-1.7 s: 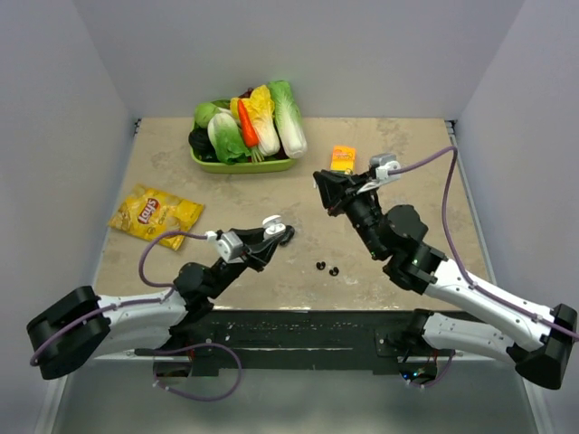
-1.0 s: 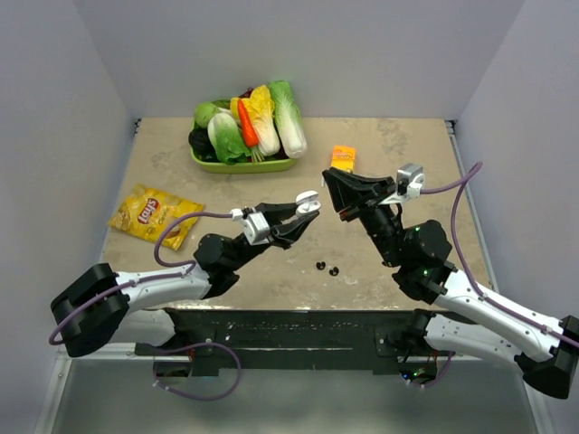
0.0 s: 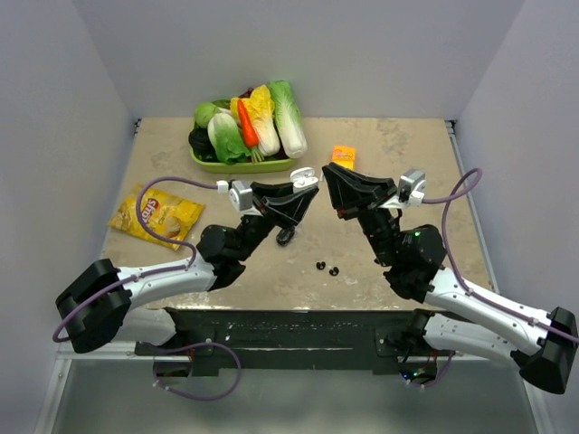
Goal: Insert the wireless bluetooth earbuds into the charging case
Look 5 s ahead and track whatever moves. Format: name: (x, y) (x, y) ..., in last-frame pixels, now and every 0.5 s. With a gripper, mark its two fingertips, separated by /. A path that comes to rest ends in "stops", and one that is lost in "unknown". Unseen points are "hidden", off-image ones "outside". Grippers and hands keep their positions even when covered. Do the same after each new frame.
white charging case: (304, 178) (305, 179) (307, 179) (306, 179) (305, 179) (305, 179) (305, 178) (307, 180) (307, 190) (305, 200) (304, 198)
white earbud: (323, 175) (319, 176) (317, 176) (316, 176) (315, 177) (316, 176) (317, 175) (316, 178) (315, 189) (314, 198) (313, 196)
robot's left gripper: (310, 180)/(317, 187) (314, 180)/(319, 187) (315, 181)/(320, 188) (314, 181)/(319, 188) (314, 181)/(319, 188) (313, 181)/(319, 188) (313, 180)/(318, 187) (313, 181)/(319, 188) (313, 198)/(319, 206) stops
robot's right gripper: (326, 164)/(330, 163) (321, 164)/(325, 162) (319, 165)/(323, 163) (319, 166)/(323, 164) (317, 171)/(320, 168) (309, 177)/(320, 169) (307, 180)/(329, 165) (315, 172)/(341, 160) (329, 164)/(353, 159) (322, 178)/(346, 174) (320, 182)/(343, 177)

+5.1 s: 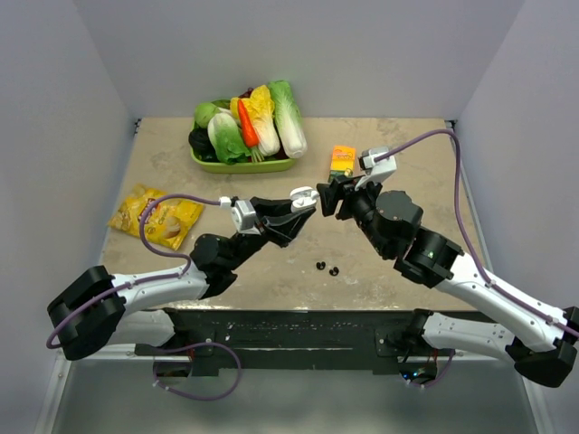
white charging case: (303, 198) (303, 196) (303, 195) (303, 196) (289, 195) (296, 206) (299, 211) (298, 210) (297, 208) (299, 208) (284, 191)
white earbud: (312, 195) (312, 193) (312, 191) (312, 194) (300, 194) (306, 208) (308, 214) (307, 213) (306, 211) (308, 211) (294, 193)
robot's left gripper: (308, 199)/(314, 207) (308, 196)/(314, 204) (309, 195)/(315, 202) (309, 197)/(315, 206) (299, 200)/(300, 209) (304, 216)/(303, 224) (304, 216)/(304, 224) (304, 215)/(303, 224) (304, 214)/(303, 222) (305, 214)/(304, 222) (309, 202)/(308, 211)
robot's right gripper: (318, 184)/(340, 178) (317, 186)/(339, 180) (311, 190)/(331, 183) (328, 185)/(339, 181) (331, 191)/(348, 183) (326, 205)/(342, 194) (318, 213)/(332, 202) (315, 216)/(329, 204) (314, 216)/(328, 204) (310, 218)/(324, 206) (310, 223)/(328, 203)

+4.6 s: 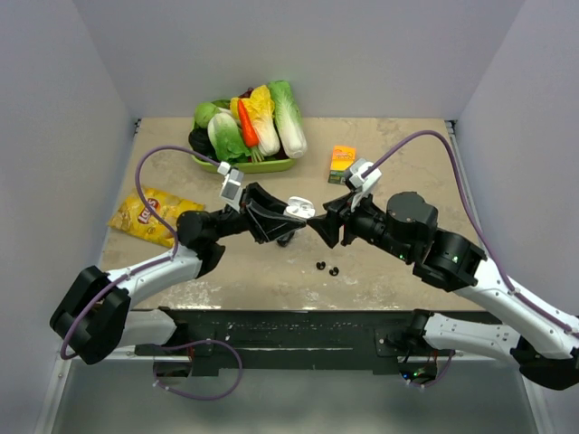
white charging case: (299, 208) (279, 185) (258, 161) (230, 166) (222, 174) (223, 174) (222, 174) (224, 173) (229, 171) stops
white earbud: (308, 211) (288, 186) (268, 161) (241, 163) (234, 170) (234, 169) (234, 169) (236, 168) (240, 166) stops
robot's left gripper: (305, 214)/(305, 222) (309, 190)/(308, 199) (274, 158)/(277, 168) (240, 163)/(245, 174) (232, 170)/(237, 182) (233, 169)/(239, 181) (232, 168)/(238, 179) (234, 167)/(240, 178) (240, 166)/(246, 176) stops
robot's right gripper: (308, 218)/(323, 205) (318, 219)/(336, 198) (325, 188)/(345, 169) (274, 150)/(293, 137) (254, 137)/(273, 121) (238, 155)/(256, 138) (236, 162)/(254, 143) (242, 167)/(262, 149) (244, 171)/(263, 151) (256, 159)/(279, 142) (248, 163)/(271, 146)

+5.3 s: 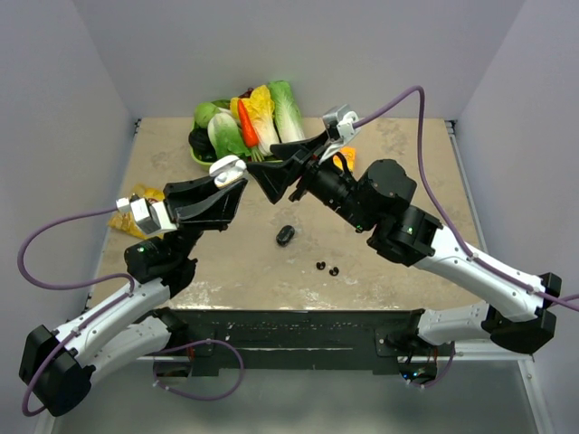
white charging case: (227, 171) (233, 169) (236, 172) (269, 201) (276, 205) (280, 206) stops
white earbud: (239, 165) (245, 164) (248, 166) (279, 199) (285, 204) (288, 206) (288, 207) (287, 208) hidden hidden hidden
robot's left gripper: (238, 166)/(244, 177) (243, 165)/(249, 175) (246, 168)/(252, 179) (277, 201)/(281, 211) (287, 209)/(291, 219) (285, 206)/(290, 215) stops
robot's right gripper: (246, 164)/(269, 146) (239, 172)/(261, 153) (262, 172)/(286, 153) (284, 189)/(308, 172) (287, 204)/(307, 191) (292, 208)/(311, 197) (290, 206)/(307, 196) (290, 204)/(303, 198) (291, 204)/(298, 201) stops

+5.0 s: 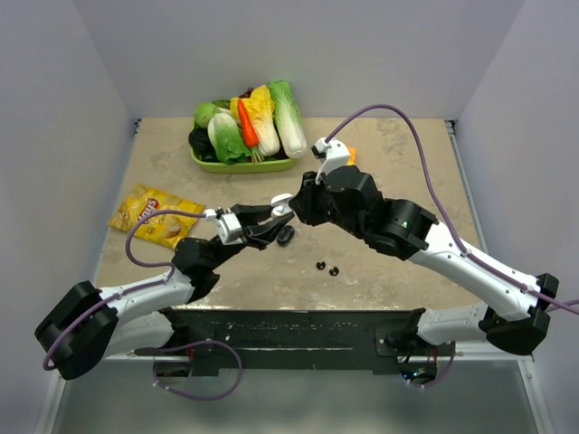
white charging case: (282, 204) (282, 203) (282, 201) (282, 199) (279, 197) (279, 198) (276, 200) (281, 209) (288, 221) (291, 224) (280, 219)
white earbud: hidden hidden hidden hidden hidden hidden (282, 200) (287, 210) (293, 222) (297, 229) hidden
robot's left gripper: (288, 204)/(293, 214) (288, 202)/(294, 211) (287, 200)/(293, 209) (286, 198)/(292, 207) (284, 196)/(291, 204) (285, 196)/(292, 205) (284, 198)/(290, 206) (288, 213)/(291, 223) (299, 229)/(300, 239) (298, 225)/(300, 234) (285, 206)/(291, 210)
robot's right gripper: (292, 201)/(296, 200) (291, 200)/(296, 200) (290, 199)/(295, 199) (289, 197)/(293, 198) (284, 196)/(290, 197) (268, 205)/(283, 205) (305, 195)/(321, 192) (312, 197)/(327, 192) (300, 197)/(315, 191) (293, 214)/(305, 206) (324, 217)/(340, 212)

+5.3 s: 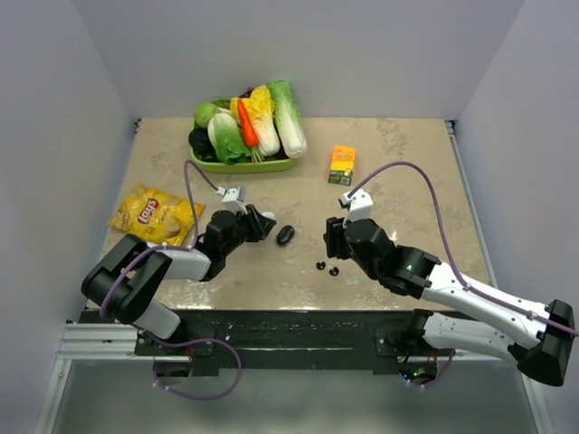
black charging case: (285, 235) (285, 235) (285, 235) (285, 235) (285, 235) (285, 235) (289, 236) (293, 237) hidden (297, 235) (299, 234)
robot's left gripper: (268, 221)/(274, 221) (262, 225)/(268, 223) (245, 227)/(259, 221) (268, 239)/(284, 239) (274, 240)/(283, 240) (272, 234)/(272, 234) (284, 239)/(285, 239) (270, 226)/(292, 229) (286, 223)/(304, 235) (288, 245)/(288, 245) (299, 240)/(300, 241)

